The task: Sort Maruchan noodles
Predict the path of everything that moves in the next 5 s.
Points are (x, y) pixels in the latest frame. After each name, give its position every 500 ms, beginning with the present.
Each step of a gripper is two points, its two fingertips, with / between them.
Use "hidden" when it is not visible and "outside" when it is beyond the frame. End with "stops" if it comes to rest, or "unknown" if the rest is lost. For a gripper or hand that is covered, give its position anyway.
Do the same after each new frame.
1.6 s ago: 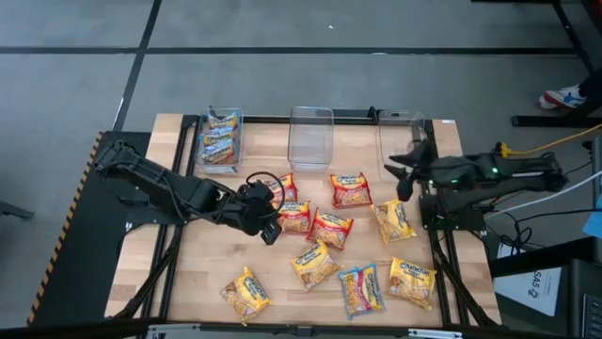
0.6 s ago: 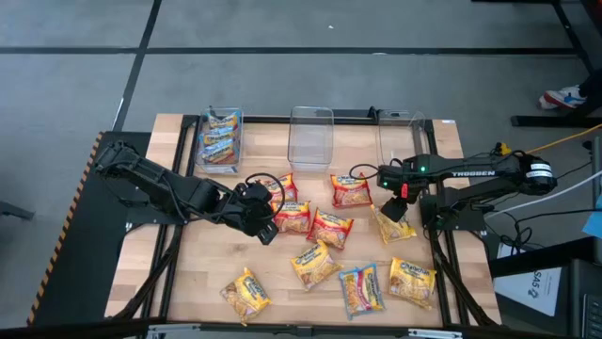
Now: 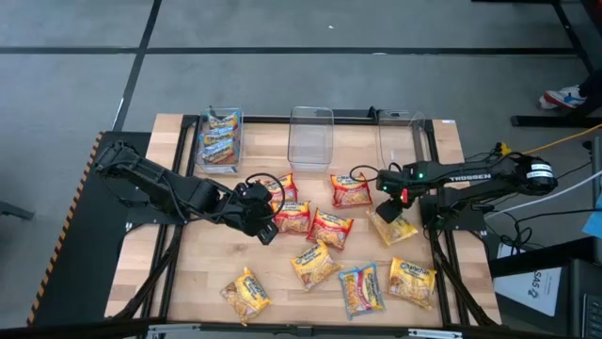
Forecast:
yellow noodle packet: (392, 225) (385, 185) (377, 145) (395, 127) (410, 122) (410, 128) (405, 136) (402, 142) stops
robot's right gripper: (390, 213)/(394, 209) (374, 212)/(374, 212) (375, 147)/(375, 147) (406, 104)/(406, 104) (406, 111)/(406, 111) (408, 113)/(408, 113) (406, 112)/(407, 109) (399, 133)/(404, 129) (400, 138)/(406, 135) (399, 147)/(408, 145) (396, 151)/(406, 150)

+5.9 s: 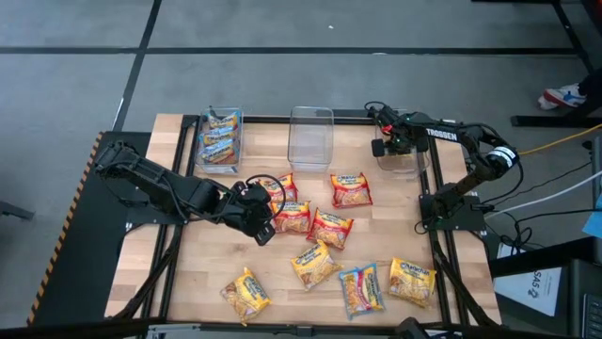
robot's right gripper: (394, 153)/(396, 153) (398, 153)/(398, 153) (401, 142)/(402, 142) (397, 141)/(408, 140) (394, 137)/(403, 138) (392, 137)/(401, 139) (388, 145)/(397, 148) (389, 141)/(397, 145) (390, 130)/(398, 134) (393, 130)/(400, 134) (391, 136)/(398, 139)

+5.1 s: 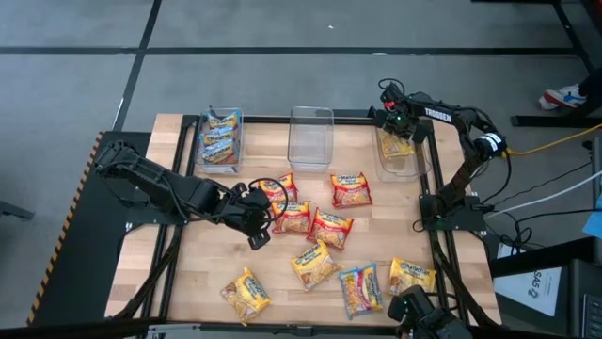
yellow noodle packet: (396, 142) (396, 143) (396, 142) (396, 137) (396, 131) (396, 127) (394, 124) (393, 122) stops
robot's right gripper: (391, 136)/(397, 139) (393, 137)/(394, 137) (392, 137)/(392, 137) (396, 133)/(396, 133) (403, 124)/(403, 124) (398, 115)/(398, 115) (398, 114)/(398, 114) (395, 115)/(395, 114) (398, 116)/(401, 112) (397, 120)/(401, 115) (401, 123)/(407, 115)

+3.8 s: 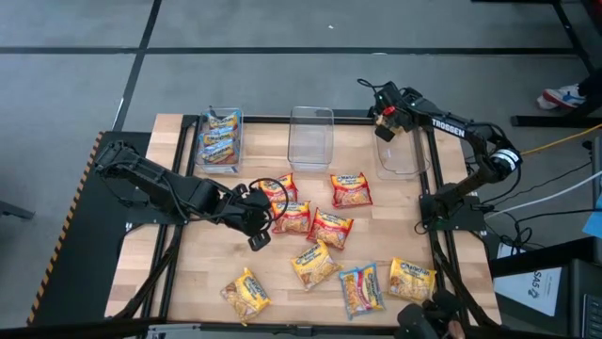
red noodle packet: (351, 190) (351, 190) (351, 190) (351, 190) (351, 190) (351, 190) (351, 190) (353, 190) (346, 182) (325, 157) (312, 150)
robot's left gripper: (267, 218)/(268, 221) (268, 218)/(270, 222) (268, 218)/(270, 222) (268, 217)/(270, 221) (268, 215)/(270, 218) (269, 213)/(271, 217) (269, 213)/(271, 217) (269, 214)/(271, 217) (270, 209)/(272, 213) (300, 158)/(303, 164) (302, 132)/(305, 138)
robot's right gripper: (395, 115)/(397, 113) (400, 118)/(403, 114) (399, 123)/(403, 118) (402, 126)/(410, 116) (383, 153)/(394, 148) (358, 169)/(365, 161) (348, 186)/(353, 177) (350, 191)/(351, 189) (350, 182)/(350, 182) (328, 154)/(328, 154) (318, 148)/(318, 148)

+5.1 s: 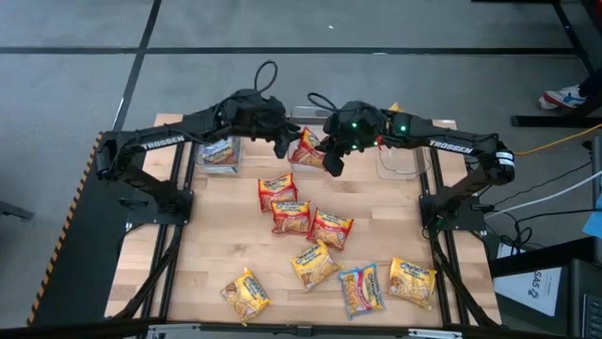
red noodle packet: (309, 150) (309, 147) (308, 144) (307, 138) (306, 131) (308, 121) (315, 117) (317, 117) (314, 120) (311, 123) (311, 124)
robot's left gripper: (301, 129)/(304, 135) (306, 136)/(309, 142) (311, 132)/(311, 132) (309, 121)/(309, 121) (306, 116)/(306, 116) (309, 113)/(309, 113) (316, 105)/(316, 105) (318, 104)/(318, 104) (313, 94)/(314, 96) (308, 102)/(309, 104) (249, 159)/(251, 162)
robot's right gripper: (315, 150)/(315, 149) (312, 149)/(312, 149) (315, 147)/(315, 147) (317, 142)/(317, 140) (319, 149)/(326, 139) (328, 168)/(337, 160) (328, 168)/(337, 159) (329, 165)/(337, 156) (328, 165)/(337, 157) (330, 166)/(339, 158) (341, 169)/(351, 161)

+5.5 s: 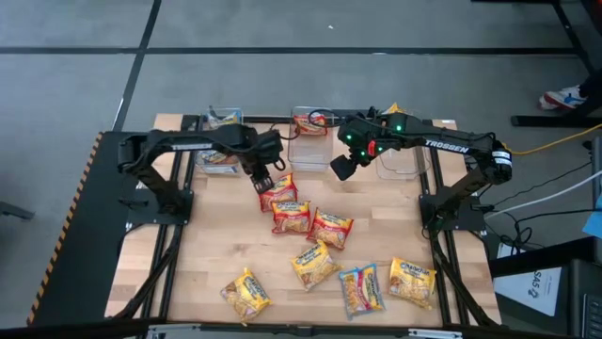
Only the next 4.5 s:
red noodle packet: (277, 192) (278, 192) (279, 194) (260, 193) (276, 170) (293, 147) (306, 130) (305, 134) (304, 138) (304, 140)
robot's left gripper: (262, 177)/(264, 181) (265, 184)/(266, 187) (265, 191)/(265, 191) (254, 186)/(254, 187) (279, 131)/(279, 131) (297, 115)/(297, 115) (310, 112)/(310, 112) (309, 115)/(309, 116) (302, 122)/(305, 127) (300, 124)/(303, 129)
robot's right gripper: (340, 170)/(351, 163) (340, 171)/(350, 163) (340, 171)/(351, 164) (341, 170)/(351, 162) (339, 178)/(349, 171) (346, 195)/(352, 187) (350, 198)/(357, 190) (354, 212)/(359, 201) stops

